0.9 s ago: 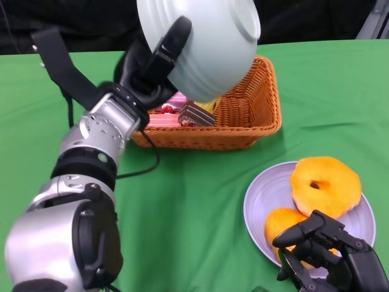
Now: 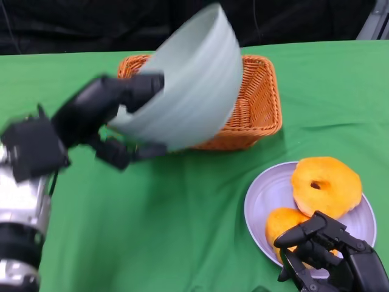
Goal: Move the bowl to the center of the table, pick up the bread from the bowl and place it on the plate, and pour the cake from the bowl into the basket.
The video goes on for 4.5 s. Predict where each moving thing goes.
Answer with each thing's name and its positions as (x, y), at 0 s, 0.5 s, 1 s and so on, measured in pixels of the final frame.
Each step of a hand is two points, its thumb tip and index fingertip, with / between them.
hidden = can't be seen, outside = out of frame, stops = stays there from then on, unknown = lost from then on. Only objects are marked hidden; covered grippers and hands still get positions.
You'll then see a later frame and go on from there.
pale blue-green bowl: (177, 84) (160, 145) (148, 188) (151, 187) stops
left robot hand: (165, 148)/(157, 100) (136, 215)/(144, 188) (112, 245)/(128, 226) (119, 247)/(132, 234) (128, 262)/(157, 236) (116, 284)/(162, 196) (135, 273)/(162, 218) (145, 269)/(155, 248) (126, 284)/(136, 266) (115, 291)/(125, 275)
right robot hand: (280, 280)/(275, 244) (283, 277)/(278, 241) (282, 276)/(278, 240) (282, 275)/(279, 239) (282, 274)/(278, 238) (281, 274)/(278, 238) (277, 274)/(272, 239) (272, 278)/(267, 243) (279, 286)/(273, 259) (290, 291)/(284, 271)

